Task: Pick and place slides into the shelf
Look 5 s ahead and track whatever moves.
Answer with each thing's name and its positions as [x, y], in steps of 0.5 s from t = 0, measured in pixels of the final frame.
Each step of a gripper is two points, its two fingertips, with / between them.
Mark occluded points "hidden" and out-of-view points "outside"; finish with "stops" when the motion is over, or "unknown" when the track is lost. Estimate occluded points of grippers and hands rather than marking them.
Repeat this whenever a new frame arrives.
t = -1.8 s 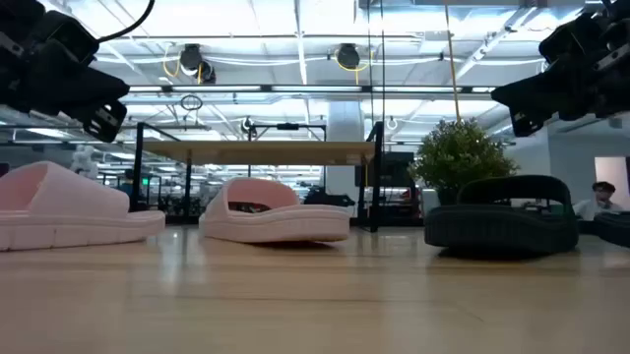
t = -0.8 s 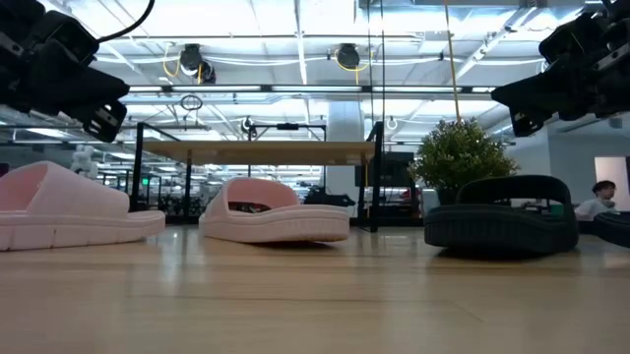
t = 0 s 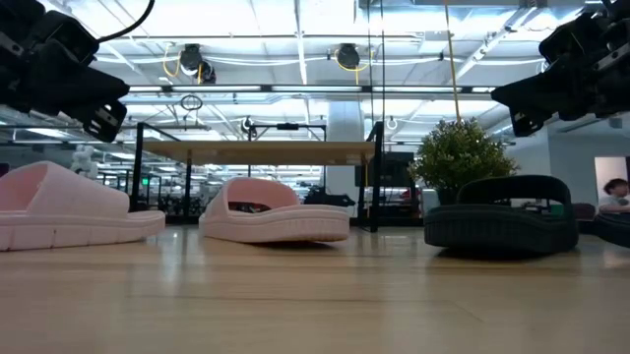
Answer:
robot's left gripper: [123, 90]/[120, 88] [124, 90]/[121, 88] [142, 46]/[140, 43] [133, 38]/[131, 34] outside [83, 66]/[81, 63] [22, 128]/[18, 127] [23, 160]/[19, 160] outside outside outside
robot's right gripper: [497, 104]/[497, 104] [497, 104]/[497, 104] [501, 18]/[501, 18] outside outside outside outside outside outside stops

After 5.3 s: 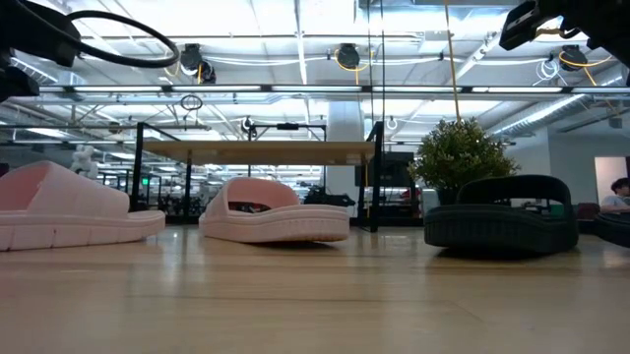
pink slide sandal: [63, 211] [63, 211] [63, 211] [63, 211] [63, 211] [63, 211] [63, 211] [64, 207] [66, 202] [113, 145] [190, 53]
robot's left gripper: outside outside outside [39, 157]/[18, 162] [52, 165]/[30, 172] [36, 176]/[9, 182] [55, 171]/[29, 179] [66, 177]/[41, 188] [82, 190]/[80, 192] [122, 34]/[122, 34] [212, 15]/[212, 15]

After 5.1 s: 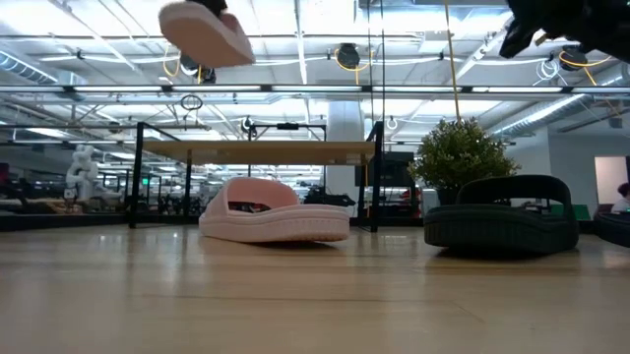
pink slide sandal: [206, 34] [214, 85] [208, 98] [202, 111] [197, 118] [193, 125] [189, 131] stops
robot's left gripper: [219, 29]/[219, 29] [221, 79]/[221, 79] [212, 104]/[212, 104] [213, 103]/[213, 103] [209, 111]/[209, 111] [201, 122]/[201, 122] [199, 127]/[199, 127] [198, 127]/[197, 131] [201, 122]/[200, 132] [201, 85]/[204, 97] [232, 28]/[233, 33]

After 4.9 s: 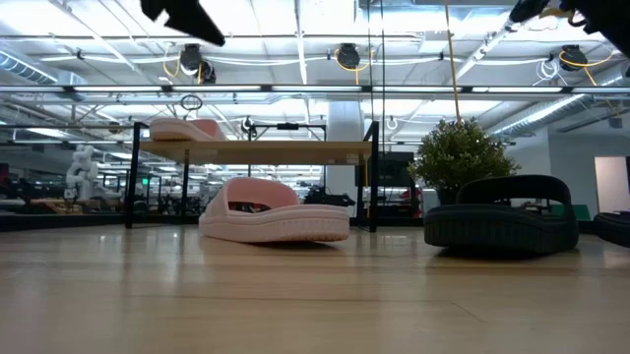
pink slide sandal: [271, 214] [271, 214] [271, 214] [271, 214] [271, 214] [271, 214] [269, 214] [266, 214] [259, 212] [246, 207] [242, 98]
robot's left gripper: [225, 40]/[226, 45] [263, 28]/[268, 32] [271, 112]/[283, 121] [262, 163]/[275, 178] [258, 172]/[272, 186] [263, 165]/[275, 180] [258, 170]/[270, 185] [236, 190]/[247, 207] [230, 192]/[239, 208] [233, 201]/[233, 202] [250, 131]/[250, 131]

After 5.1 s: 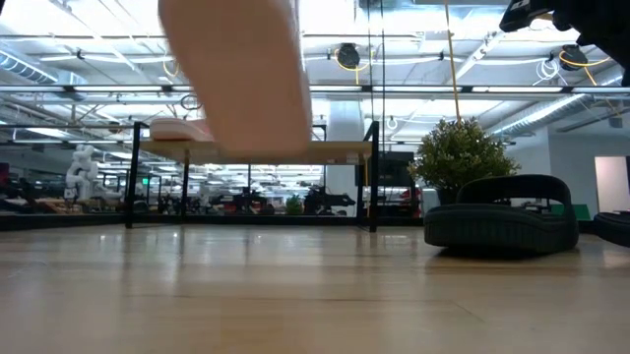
pink slide sandal: [241, 71] [246, 55] [250, 40] [248, 53] [242, 95] [244, 117] [244, 124] [241, 127] stops
robot's left gripper: [254, 93]/[254, 93] [268, 3]/[268, 3] [239, 6]/[239, 6] [251, 62]/[251, 62] [241, 105]/[241, 105] [247, 118]/[247, 118] [244, 131]/[244, 131] [242, 132]/[242, 132] stops

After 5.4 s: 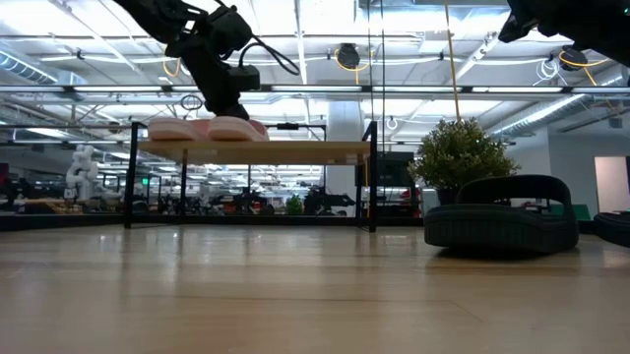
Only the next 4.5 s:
robot's left gripper: [238, 132]/[240, 135] [238, 130]/[240, 134] [238, 130]/[240, 134] [237, 120]/[238, 123] [234, 118]/[239, 125] [233, 118]/[239, 125] [233, 119]/[240, 126] [233, 127]/[239, 135] [236, 126]/[242, 134] [233, 120]/[238, 129]

